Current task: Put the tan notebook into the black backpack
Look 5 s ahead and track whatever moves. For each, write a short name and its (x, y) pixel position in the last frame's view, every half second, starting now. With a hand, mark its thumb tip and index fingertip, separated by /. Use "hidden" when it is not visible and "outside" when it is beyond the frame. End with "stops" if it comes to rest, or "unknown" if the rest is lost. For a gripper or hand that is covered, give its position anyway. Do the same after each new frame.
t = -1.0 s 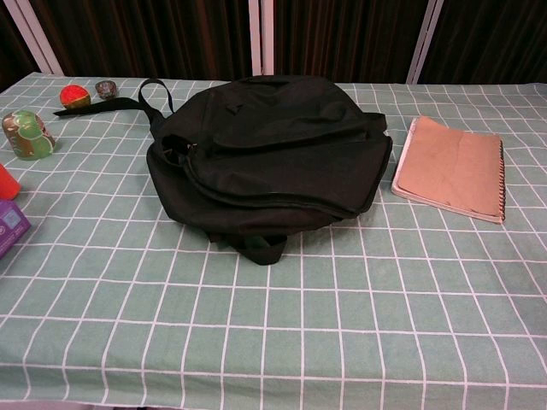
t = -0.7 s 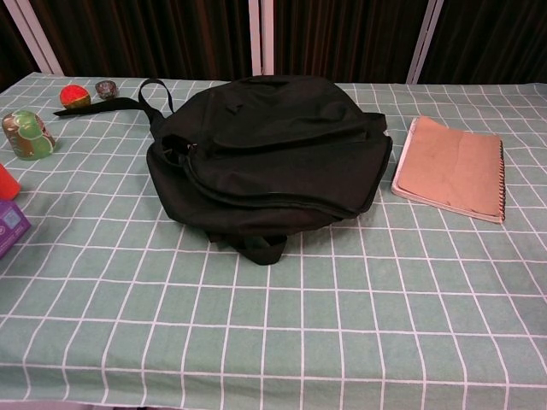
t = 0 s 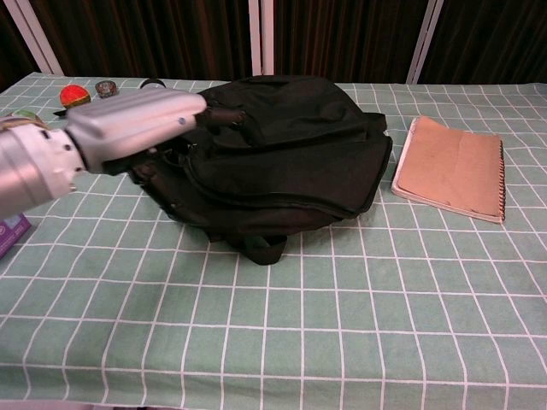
black backpack: (268, 159) (268, 159) (266, 166) (254, 194) (249, 184) (248, 183) (248, 185) (245, 183) (241, 178) (237, 173) (235, 166)
tan spiral notebook: (452, 168) (452, 168) (452, 168) (452, 168) (452, 168) (447, 167) (433, 161) (414, 151) (394, 136) (379, 131) (404, 116)
left robot hand: (206, 225)/(259, 145) (253, 209)/(287, 159) (256, 153)/(269, 127) (228, 90)/(243, 68) (222, 72)/(234, 58) (226, 75)/(235, 65) (226, 83)/(235, 71) (222, 84)/(231, 71) (219, 81)/(226, 68) (216, 74)/(223, 62) (211, 56)/(218, 43)
right robot hand: outside outside outside outside outside (521, 188)/(476, 141) (473, 196)/(432, 157) (448, 180)/(415, 153) (417, 156)/(399, 136) (396, 151)/(399, 141) (421, 120)/(428, 107)

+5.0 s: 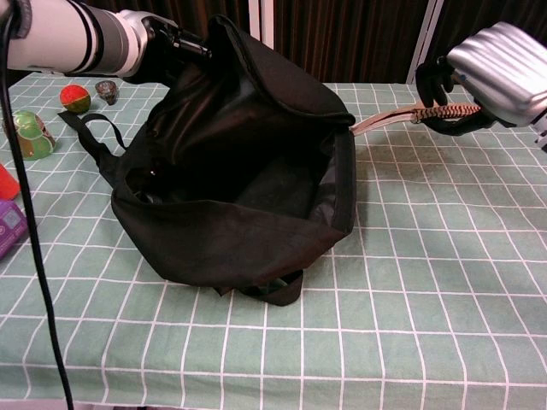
black backpack: (235, 166) (238, 157) (237, 151) (228, 144) (224, 138) (231, 145) (236, 147) (240, 151) (238, 160) (240, 169) (242, 180)
tan spiral notebook: (404, 116) (403, 95) (282, 167) (232, 164) (215, 141) (209, 146) (224, 155) (237, 159) (238, 160) (238, 160) hidden
left robot hand: (211, 56)/(218, 43) (208, 38)/(215, 23) (210, 20)/(218, 5) (195, 3)/(207, 0) (195, 7)/(205, 0) (203, 13)/(211, 0) (195, 13)/(204, 0) (170, 33)/(179, 17) (149, 60)/(162, 42) (155, 102)/(175, 69) (144, 113)/(189, 78)
right robot hand: (421, 120)/(428, 107) (458, 101)/(475, 82) (356, 182)/(349, 160) (268, 170)/(263, 160) (246, 150)/(240, 129) (237, 157)/(229, 133) (245, 172)/(225, 149) (362, 202)/(289, 104) outside outside outside

